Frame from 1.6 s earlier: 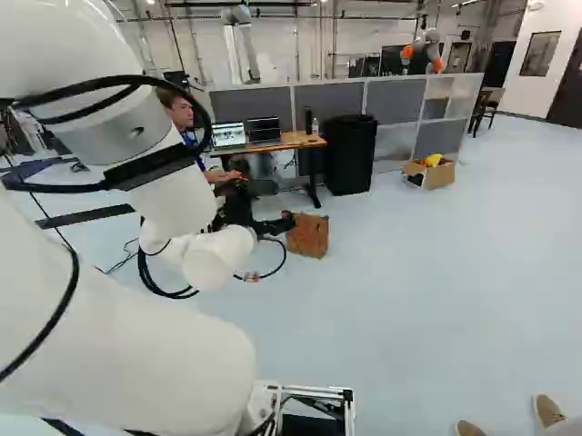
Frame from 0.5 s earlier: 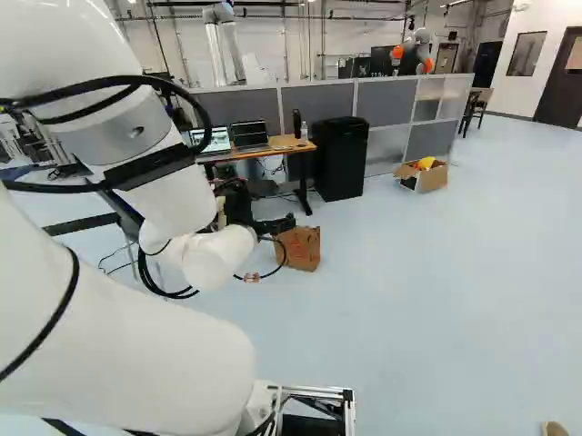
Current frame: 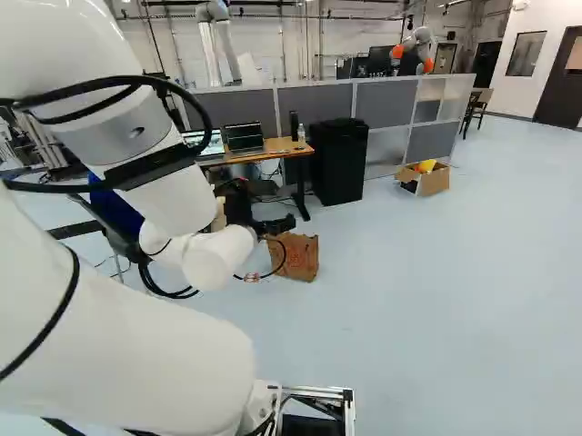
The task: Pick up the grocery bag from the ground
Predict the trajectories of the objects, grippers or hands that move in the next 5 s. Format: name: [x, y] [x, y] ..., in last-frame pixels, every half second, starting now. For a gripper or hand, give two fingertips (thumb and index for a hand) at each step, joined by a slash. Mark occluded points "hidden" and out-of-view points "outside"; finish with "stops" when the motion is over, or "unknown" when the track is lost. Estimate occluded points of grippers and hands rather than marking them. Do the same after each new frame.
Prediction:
brown paper grocery bag: [293, 256] [289, 269] [286, 281] [283, 293] [280, 302] stops
human hand on the left: outside outside outside [146, 214]/[153, 223] [159, 216]/[165, 224] [161, 215]/[167, 224] outside outside outside outside [161, 215]/[167, 223]
robot's right gripper: [251, 215]/[292, 216] [251, 215]/[292, 216] [251, 215]/[292, 216] [251, 215]/[292, 216] [253, 212]/[293, 212] [257, 205]/[294, 205] [258, 205]/[292, 205] [259, 218]/[291, 217] [261, 233]/[291, 233] [264, 245]/[292, 245] [266, 261]/[292, 251]

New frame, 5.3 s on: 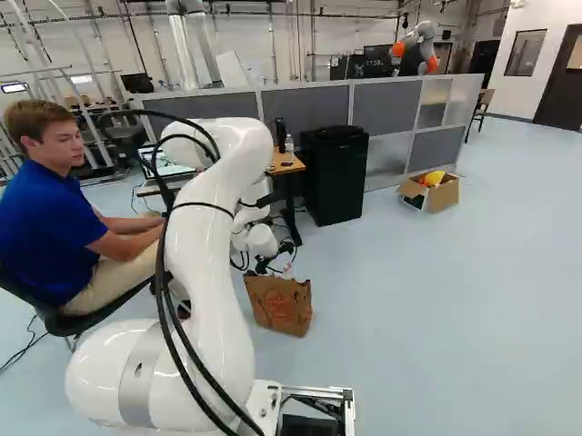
brown paper grocery bag: [279, 304] [279, 304] [279, 304] [281, 306] [283, 307] [284, 308] [283, 308] [282, 299] [280, 289] [279, 280] [278, 269]
robot's right gripper: [269, 271]/[290, 254] [272, 283]/[289, 262] [274, 293]/[290, 272] [275, 302]/[291, 281] [278, 304]/[290, 288] [284, 297]/[285, 296] [284, 294]/[284, 293] [283, 285]/[283, 284] [281, 275]/[282, 275] [280, 265]/[281, 265] [279, 255]/[279, 254]

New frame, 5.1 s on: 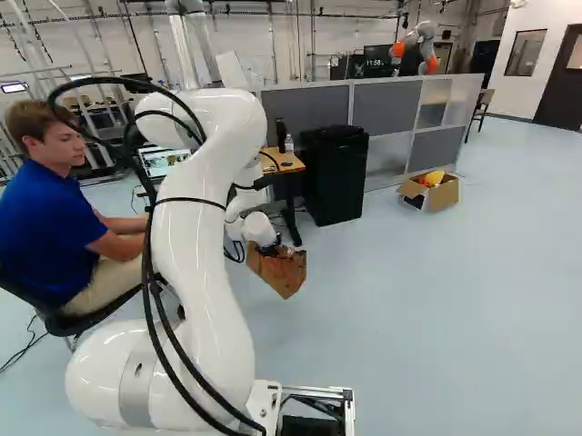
brown paper grocery bag: [277, 267] [276, 257] [276, 253] [275, 248] [274, 240] [273, 228] [272, 216] [270, 211] stops
robot's right gripper: [278, 252]/[279, 251] [277, 240]/[278, 240] [276, 232]/[277, 231] [276, 230]/[277, 229] [276, 226]/[277, 225] [276, 220]/[277, 219] [275, 215]/[276, 215] stops

